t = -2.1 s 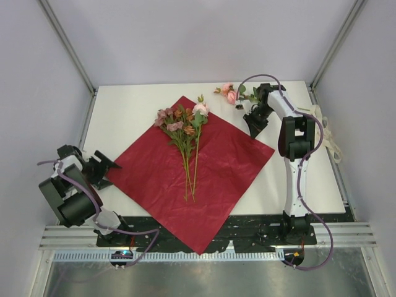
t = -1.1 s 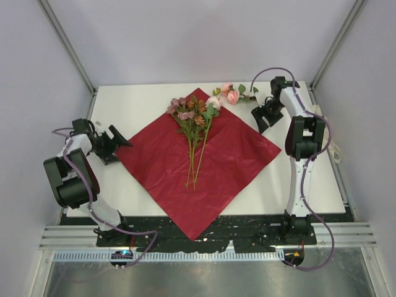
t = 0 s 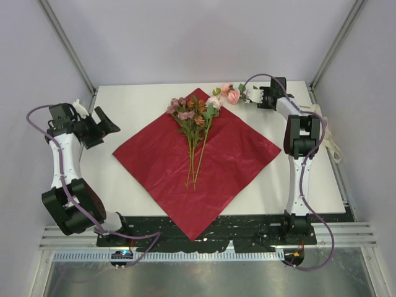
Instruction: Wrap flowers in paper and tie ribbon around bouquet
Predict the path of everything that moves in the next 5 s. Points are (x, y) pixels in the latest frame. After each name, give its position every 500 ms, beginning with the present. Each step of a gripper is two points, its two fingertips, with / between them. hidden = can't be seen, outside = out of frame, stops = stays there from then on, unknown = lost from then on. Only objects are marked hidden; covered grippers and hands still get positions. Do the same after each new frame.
pink double rose stem: (256, 99) (260, 81) (265, 62) (243, 73) (200, 116) (198, 127) (197, 129) (196, 132) stops
robot's left gripper: (103, 140)/(119, 129) (98, 135)/(114, 124) (97, 132)/(114, 121) (104, 136)/(121, 128) (109, 145)/(125, 138) (112, 153)/(129, 147) (114, 156)/(130, 150) (116, 159)/(134, 156) (133, 150)/(147, 170) (170, 206)/(162, 222) (181, 213)/(175, 221)
robot's right gripper: (272, 103)/(273, 93) (270, 95)/(270, 94) (276, 52)/(276, 52) (228, 99)/(229, 99) (194, 127)/(194, 127) (194, 137)/(195, 138) (192, 137)/(193, 137) (191, 145)/(198, 147) (199, 131)/(211, 128) (230, 141)/(243, 138) (232, 143)/(245, 140)

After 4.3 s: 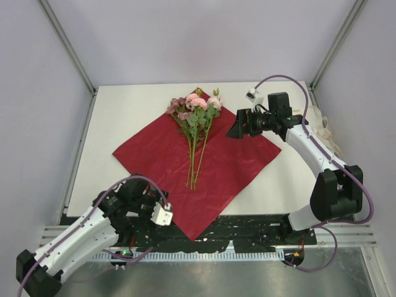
red wrapping paper: (197, 160) (197, 158) (197, 155) (197, 152) (197, 148) (197, 145) (197, 143) stops
robot's left gripper: (165, 198)/(159, 218) (179, 211)/(172, 222) (181, 215)/(181, 216) (188, 184)/(188, 184) (189, 166)/(189, 166) (187, 167)/(187, 168) (168, 153)/(180, 165) (163, 183)/(176, 183) (161, 182)/(162, 182) (156, 175)/(160, 173) (179, 184)/(182, 182)
robot's right gripper: (226, 136)/(239, 132) (232, 143)/(245, 140) (232, 145)/(245, 141) (230, 149)/(240, 146) (228, 159)/(237, 159) (209, 171)/(215, 168) (207, 160)/(208, 159) stops

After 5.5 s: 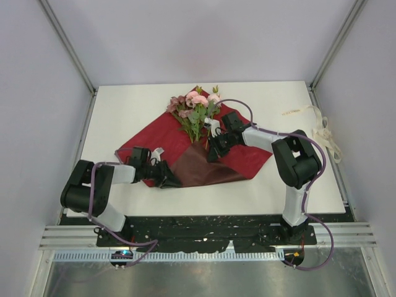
robot's left gripper: (180, 185)/(181, 184) (180, 184)/(181, 183) (180, 184)/(181, 184) (180, 184)/(181, 184) (180, 184)/(180, 184) (180, 184)/(180, 184) (180, 184)/(180, 184) (179, 183)/(179, 183) (188, 181)/(188, 181) (197, 181)/(197, 181) (182, 183)/(182, 183)
robot's right gripper: (208, 161)/(208, 161) (206, 162)/(211, 159) (200, 161)/(209, 157) (194, 180)/(204, 181) (208, 177)/(218, 180) (221, 178)/(233, 182) (230, 178)/(243, 183) (210, 181)/(217, 181) (213, 187)/(213, 187) (215, 186)/(215, 186) (216, 185)/(219, 186)

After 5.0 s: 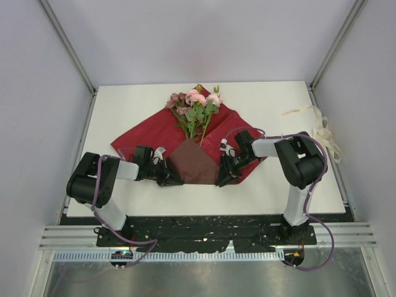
robot's left gripper: (182, 183)/(183, 183) (186, 183)/(186, 183) (184, 184)/(184, 184) (168, 185)/(168, 185) (165, 179)/(165, 179) (172, 182)/(172, 182) (162, 176)/(163, 175) (210, 169)/(210, 169) (209, 175)/(209, 175) (208, 175)/(208, 175) (212, 180)/(212, 180)
robot's right gripper: (216, 185)/(219, 186) (204, 183)/(208, 183) (215, 181)/(218, 181) (216, 181)/(219, 181) (216, 181)/(219, 181) (216, 181)/(220, 181) (216, 180)/(220, 181) (216, 180)/(219, 181) (216, 180)/(220, 181) (229, 175)/(234, 177) (229, 175)/(234, 177)

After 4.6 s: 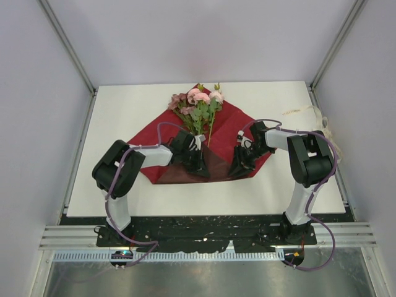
red wrapping paper: (199, 139) (199, 139) (199, 139) (199, 139) (199, 139) (191, 138) (189, 138) (188, 138) (186, 138) (184, 137) (182, 137)
robot's left gripper: (209, 175)/(209, 175) (211, 179)/(212, 179) (211, 179)/(211, 179) (211, 179)/(211, 179) (211, 179)/(211, 179) (213, 178)/(213, 178) (213, 178)/(213, 178) (213, 178)/(213, 178) (214, 178)/(214, 178) (211, 168)/(219, 167) (173, 154)/(186, 151)
robot's right gripper: (229, 175)/(234, 177) (230, 176)/(235, 178) (248, 160)/(258, 165) (263, 151)/(273, 161) (260, 148)/(261, 150) (248, 132)/(248, 132) (240, 128)/(240, 128) (244, 127)/(244, 127) (236, 125)/(236, 125) (231, 126)/(231, 126) (231, 128)/(231, 128)

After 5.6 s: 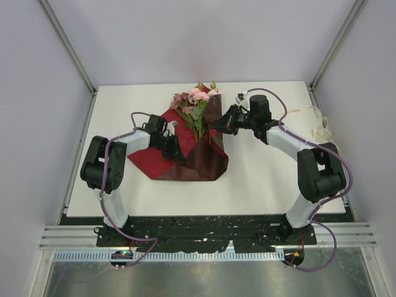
robot's left gripper: (185, 160)/(185, 160) (186, 160)/(186, 160) (175, 151)/(186, 142) (178, 128)/(184, 116) (191, 126)/(196, 116) (191, 119)/(195, 112) (192, 124)/(195, 120) (182, 106)/(182, 106) (169, 118)/(169, 118) (160, 121)/(160, 121) (164, 122)/(164, 122)
robot's right gripper: (209, 128)/(210, 128) (191, 134)/(191, 135) (189, 134)/(189, 134) (188, 136)/(190, 138) (187, 139)/(190, 143) (187, 141)/(190, 145) (186, 142)/(190, 145) (186, 141)/(190, 146) (183, 145)/(188, 149) (179, 152)/(185, 155) (187, 155)/(191, 159)

